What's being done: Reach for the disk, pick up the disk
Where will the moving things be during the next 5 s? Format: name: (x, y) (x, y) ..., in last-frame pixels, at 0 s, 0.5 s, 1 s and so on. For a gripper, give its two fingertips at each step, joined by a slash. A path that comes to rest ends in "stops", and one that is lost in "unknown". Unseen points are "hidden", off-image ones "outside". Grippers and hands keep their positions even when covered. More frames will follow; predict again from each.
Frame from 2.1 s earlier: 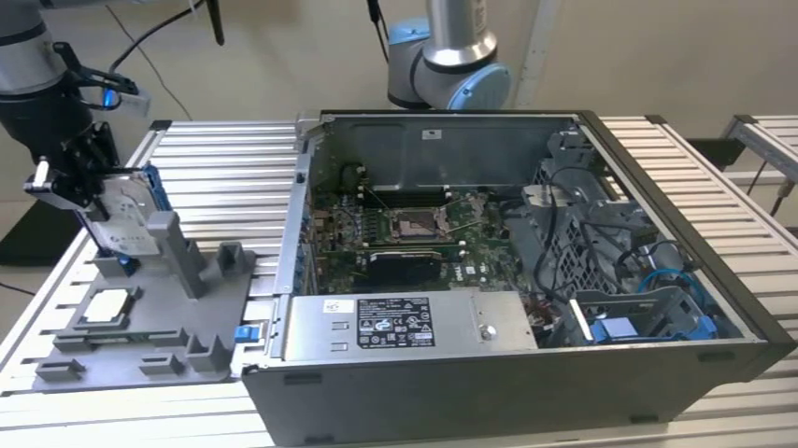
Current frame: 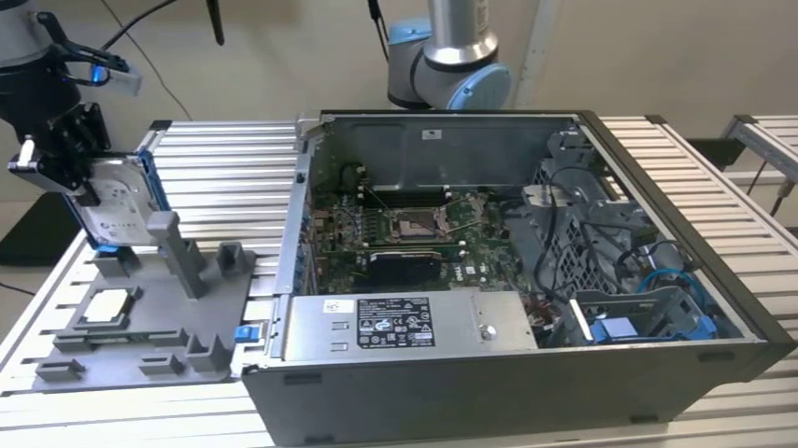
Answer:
hard disk in blue caddy: (125, 205) (122, 201) (120, 196) (117, 191) (115, 187) (114, 184) (113, 180) (110, 175) (105, 164) (98, 152) (91, 140)
gripper: (96, 198)/(96, 198) (94, 194)/(94, 194) (91, 189)/(91, 189) (88, 185)/(88, 185) (86, 182)/(86, 182) (85, 179)/(85, 179) (85, 177)/(85, 177) (82, 172)/(82, 172) (75, 161)/(75, 161) (69, 151)/(69, 151) (62, 139)/(62, 139)

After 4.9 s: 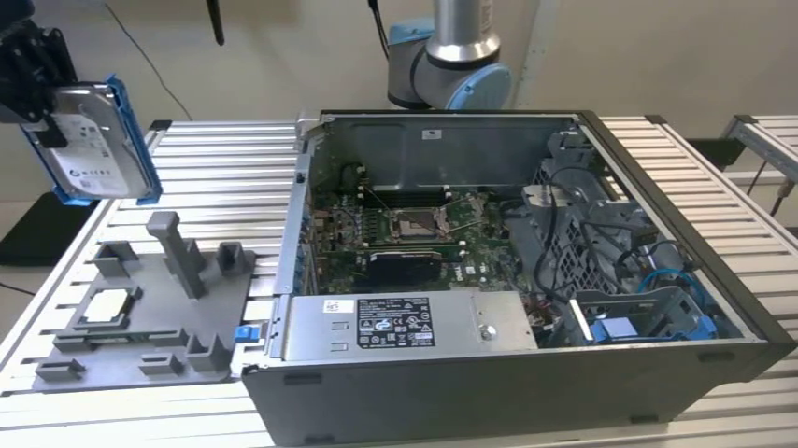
hard disk in blue caddy: (92, 143) (86, 130) (79, 116) (73, 104) (69, 95) (75, 91) (77, 84) (72, 74) (70, 67) stops
gripper: (63, 141)/(63, 141) (55, 128)/(55, 128) (46, 114)/(46, 114) (38, 101)/(38, 101) (33, 92)/(33, 92) (36, 90)/(36, 90) (46, 89)/(46, 89) (38, 75)/(38, 75) (32, 64)/(32, 64) stops

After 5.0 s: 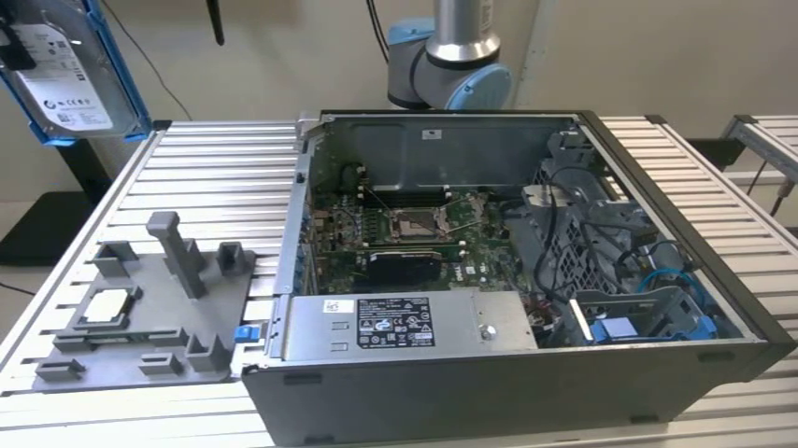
hard disk in blue caddy: (70, 66) (75, 66) (80, 66) (87, 66) (94, 66) (100, 66) (108, 66) (121, 65) (132, 65) (142, 65) (153, 65)
gripper: (32, 64)/(32, 64) (35, 64)/(35, 64) (43, 64)/(43, 64) (52, 64)/(52, 64) (60, 64)/(60, 64) (68, 64)/(68, 64) (77, 64)/(77, 64) (88, 64)/(88, 64) (99, 64)/(99, 64) (110, 64)/(110, 64) (121, 64)/(121, 64)

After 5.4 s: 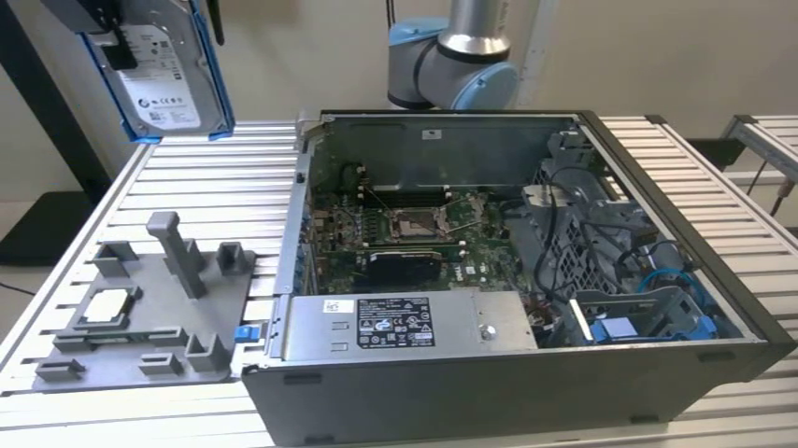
hard disk in blue caddy: (161, 65) (174, 64) (187, 64) (200, 64) (214, 63) (228, 63) (242, 63) (256, 62) (270, 62) (284, 62) (298, 62)
gripper: (130, 63)/(130, 63) (143, 63)/(143, 63) (155, 63)/(155, 63) (170, 63)/(170, 63) (186, 63)/(186, 63) (202, 63)/(202, 63) (216, 63)/(216, 63) (230, 62)/(230, 62) (245, 62)/(245, 62) (258, 62)/(258, 62) (273, 62)/(273, 62)

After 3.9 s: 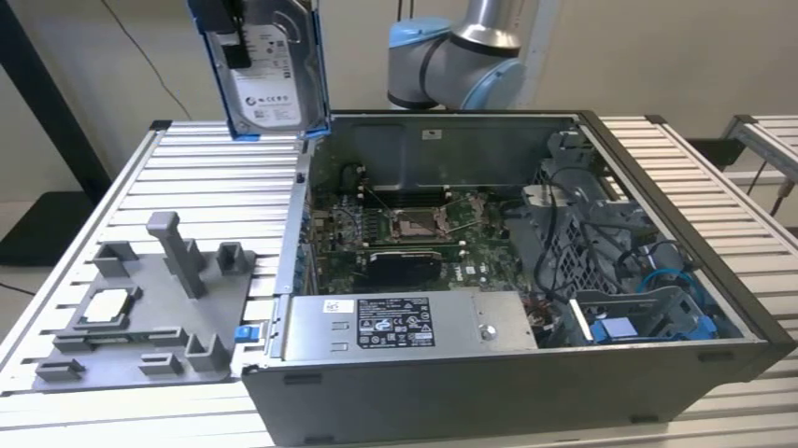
hard disk in blue caddy: (267, 62) (281, 62) (295, 62) (309, 62) (324, 61) (338, 61) (352, 61) (366, 61) (380, 61) (394, 61) (410, 61)
gripper: (242, 62)/(242, 62) (255, 62)/(255, 62) (270, 62)/(270, 62) (285, 62)/(285, 62) (300, 62)/(300, 62) (313, 62)/(313, 62) (327, 62)/(327, 62) (340, 61)/(340, 61) (353, 61)/(353, 61) (367, 61)/(367, 61) (383, 61)/(383, 61)

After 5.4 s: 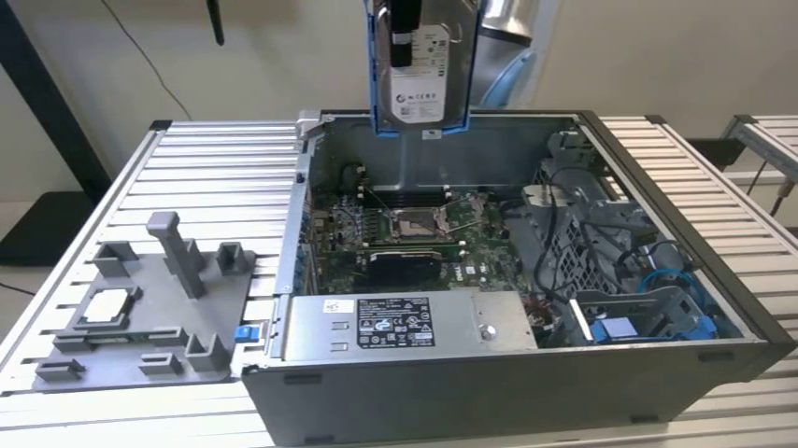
hard disk in blue caddy: (424, 60) (441, 60) (455, 60) (463, 60) (471, 60) (479, 60) (479, 60) (480, 61) (482, 63) stops
gripper: (398, 61)/(398, 61) (415, 61)/(415, 61) (430, 61)/(430, 61) (444, 61)/(444, 61) (451, 61)/(451, 61) (450, 61)/(450, 61) (450, 61)/(450, 61) (451, 62)/(451, 62) (452, 65)/(452, 65) stops

